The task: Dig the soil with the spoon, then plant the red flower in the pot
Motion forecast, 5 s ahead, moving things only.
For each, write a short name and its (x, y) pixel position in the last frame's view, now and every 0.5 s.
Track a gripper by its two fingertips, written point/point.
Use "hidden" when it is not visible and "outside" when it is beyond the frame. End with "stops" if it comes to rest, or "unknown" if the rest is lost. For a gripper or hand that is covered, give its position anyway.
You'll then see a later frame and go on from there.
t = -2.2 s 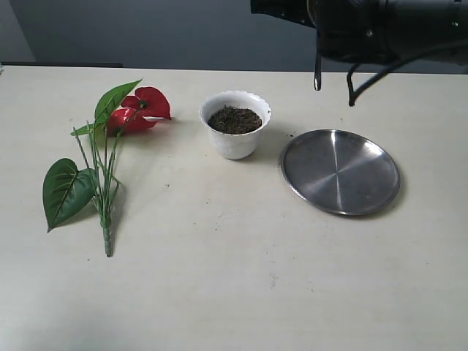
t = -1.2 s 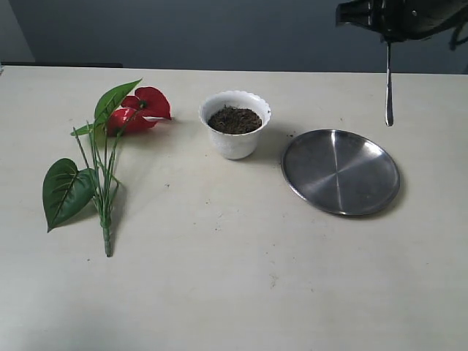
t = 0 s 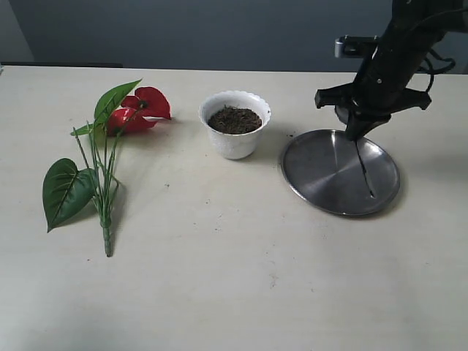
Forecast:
metal spoon: (357, 144) (346, 156) (340, 163) stops
robot's right gripper: (348, 136)/(351, 136) (340, 150)/(342, 150) (335, 159)/(337, 159) (333, 158)/(335, 158) (333, 161)/(336, 161) (326, 163)/(343, 163) (340, 140)/(341, 140) (344, 72)/(344, 72) (376, 73)/(376, 73) (387, 69)/(387, 69) outside

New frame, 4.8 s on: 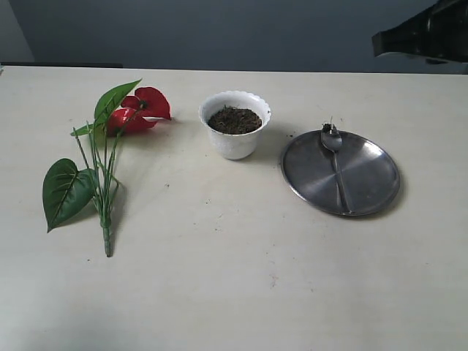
robot's right gripper: (417, 43)/(418, 43) outside outside outside outside outside outside stops

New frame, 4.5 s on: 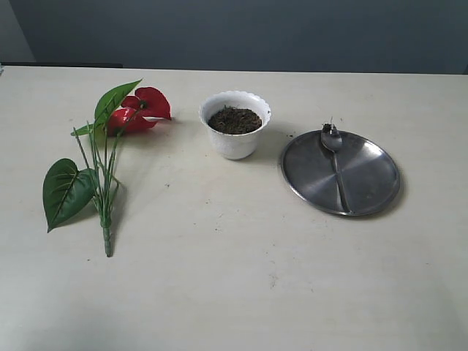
robot's left gripper: outside outside outside outside outside outside outside outside (86, 38)/(88, 37) (61, 63)/(103, 52) (60, 55)/(103, 44)

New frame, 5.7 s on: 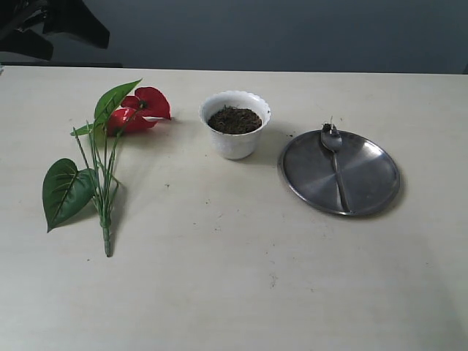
robot's left gripper: (53, 52)/(107, 41) (28, 68)/(92, 54) (50, 103)/(124, 105) (61, 141)/(131, 140) (76, 158)/(141, 157) (85, 158)/(147, 158) (83, 169)/(144, 170) (78, 169)/(139, 171) (75, 176)/(137, 179) (64, 177)/(129, 183) (78, 157)/(141, 157)

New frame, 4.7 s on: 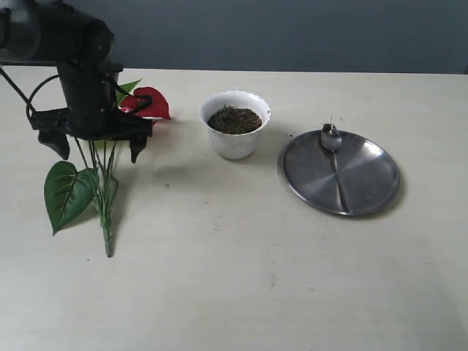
robot's left gripper: (69, 159)/(133, 163) (73, 156)/(136, 155) (62, 152)/(126, 156) (80, 161)/(141, 161) (81, 169)/(141, 168) (88, 161)/(146, 160) (100, 148)/(155, 145) (90, 164)/(149, 162) (88, 168)/(147, 165) (87, 169)/(146, 167) (98, 180)/(121, 179)

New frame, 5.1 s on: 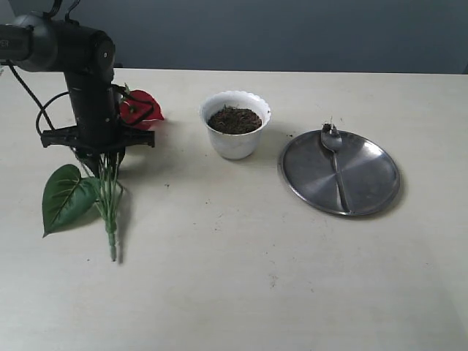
red flower with green leaves and stem: (103, 159) (97, 162) (97, 162) (116, 100) (126, 52) (150, 25) (200, 9) (216, 8) (224, 2) (246, 3) (241, 16)
robot's left gripper: (99, 180)/(117, 180) (101, 183)/(104, 183) (102, 180)/(105, 180) (141, 93)/(143, 93) (122, 11)/(125, 11) outside/(227, 2) outside outside outside outside (273, 6)/(274, 8)

